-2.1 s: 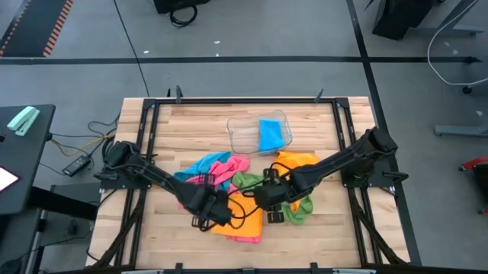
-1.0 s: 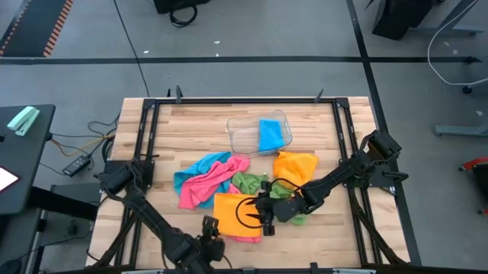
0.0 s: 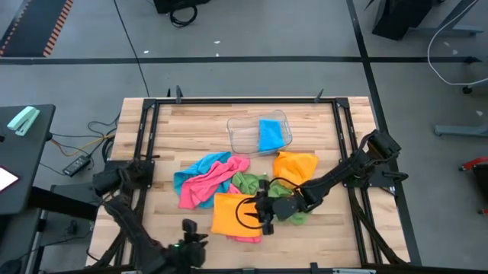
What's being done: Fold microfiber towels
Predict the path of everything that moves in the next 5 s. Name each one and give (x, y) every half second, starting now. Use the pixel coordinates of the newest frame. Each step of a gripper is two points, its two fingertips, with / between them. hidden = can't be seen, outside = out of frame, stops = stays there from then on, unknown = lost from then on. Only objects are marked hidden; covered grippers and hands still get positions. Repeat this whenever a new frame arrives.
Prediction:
robot's left gripper: (207, 233)/(207, 239) (205, 217)/(205, 218) (210, 222)/(210, 223) (204, 229)/(204, 233) (211, 228)/(212, 238) (211, 227)/(212, 234) (215, 228)/(216, 233) (212, 236)/(212, 237) (209, 239)/(209, 240) (204, 247)/(203, 256) (219, 224)/(219, 233)
robot's right gripper: (244, 213)/(244, 203) (242, 206)/(241, 196) (241, 203)/(240, 193) (241, 203)/(240, 193) (241, 204)/(240, 194) (241, 206)/(240, 196) (241, 206)/(240, 196) (241, 206)/(240, 196) (241, 208)/(241, 198) (240, 223)/(238, 213) (238, 223)/(237, 213)

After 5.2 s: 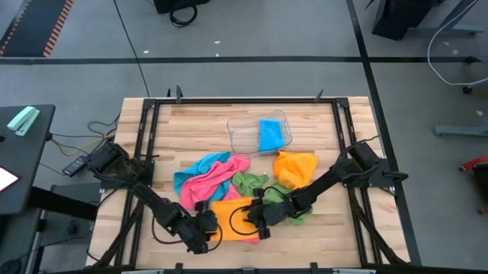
robot's left gripper: (216, 225)/(216, 233) (217, 233)/(216, 240) (221, 233)/(220, 247) (207, 216)/(207, 227) (204, 213)/(203, 218) (208, 213)/(207, 222) (209, 212)/(205, 222) (216, 215)/(212, 225) (216, 213)/(216, 216) (213, 217)/(213, 217) (206, 215)/(206, 216)
robot's right gripper: (244, 220)/(243, 211) (243, 220)/(242, 210) (244, 230)/(243, 219) (244, 229)/(243, 219) (244, 229)/(243, 219) (247, 233)/(246, 223) (238, 216)/(238, 206) (232, 213)/(231, 203) (233, 216)/(232, 206) (235, 226)/(233, 215) (234, 227)/(233, 217)

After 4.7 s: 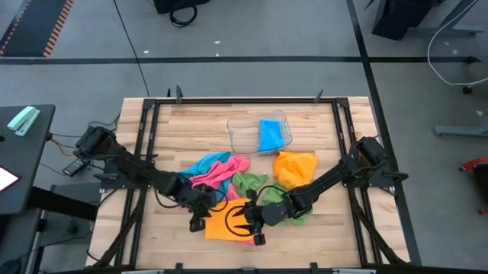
folded orange towel: (230, 220) (227, 220) (230, 215) (230, 212) (231, 212) (227, 211) (227, 211) (228, 211) (230, 211) (232, 211) (235, 210)
robot's left gripper: (209, 215)/(209, 216) (209, 214)/(209, 215) (217, 209)/(217, 211) (227, 210)/(228, 212) (228, 209)/(229, 214) (199, 216)/(200, 225) (203, 225)/(204, 235) (206, 223)/(207, 229) (213, 230)/(213, 231) (223, 220)/(223, 221) (233, 220)/(232, 223)
robot's right gripper: (234, 227)/(233, 216) (232, 223)/(231, 214) (233, 212)/(233, 203) stops

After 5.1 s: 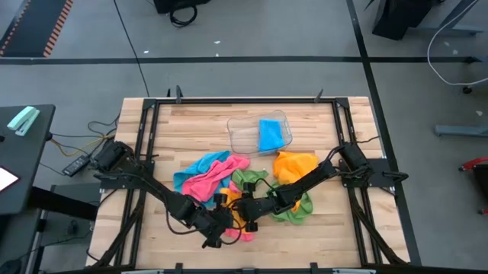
robot's left gripper: (234, 219)/(234, 221) (233, 228)/(232, 230) (235, 231)/(234, 233) (233, 232)/(233, 234) (233, 234)/(232, 236) (234, 232)/(233, 234) (234, 230)/(234, 233) (236, 227)/(235, 230) (238, 234)/(237, 237) (234, 235)/(233, 238) (220, 220)/(218, 227)
robot's right gripper: (235, 213)/(235, 204) (236, 213)/(236, 204) (235, 213)/(235, 204) (238, 212)/(238, 203) (246, 213)/(247, 203) (254, 215)/(255, 206) (266, 215)/(266, 205) (263, 213)/(263, 203) (262, 206)/(263, 197) stops

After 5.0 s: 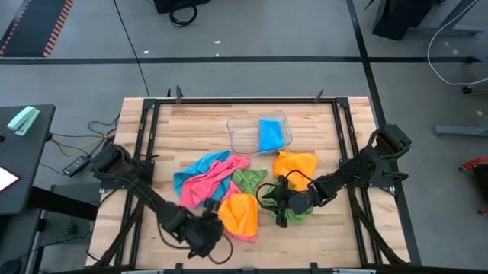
robot's left gripper: (220, 220)/(218, 227) (213, 215)/(212, 225) (221, 209)/(220, 218) (224, 204)/(223, 209) (211, 212)/(211, 218) (225, 204)/(224, 214) (237, 206)/(237, 207) (243, 205)/(242, 214) (248, 200)/(247, 210) (235, 202)/(234, 210) (241, 207)/(239, 213)
robot's right gripper: (261, 206)/(262, 197) (260, 206)/(261, 197) (260, 207)/(261, 198) (261, 209)/(262, 200) (261, 209)/(262, 200) (261, 209)/(262, 200) (261, 209)/(262, 200) (260, 210)/(261, 201) (258, 211)/(259, 202) (248, 216)/(248, 206) (243, 205)/(244, 195)

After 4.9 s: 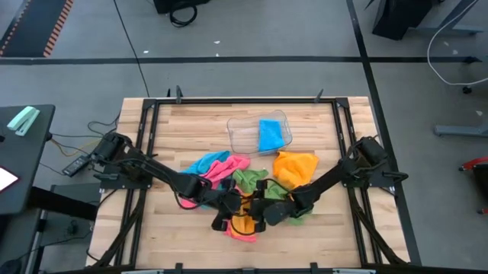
robot's left gripper: (241, 206)/(239, 214) (245, 203)/(244, 205) (252, 201)/(252, 204) (254, 199)/(252, 205) (245, 211)/(243, 216) (249, 205)/(248, 208) (250, 206)/(249, 209) (245, 221)/(244, 224) stops
robot's right gripper: (241, 208)/(242, 198) (246, 202)/(248, 192) (252, 213)/(253, 203) (254, 222)/(255, 212) (253, 223)/(254, 214) (247, 233)/(248, 224) (247, 238)/(248, 228) (260, 228)/(260, 218) (258, 213)/(258, 204) (250, 210)/(249, 201) (250, 213)/(247, 204)

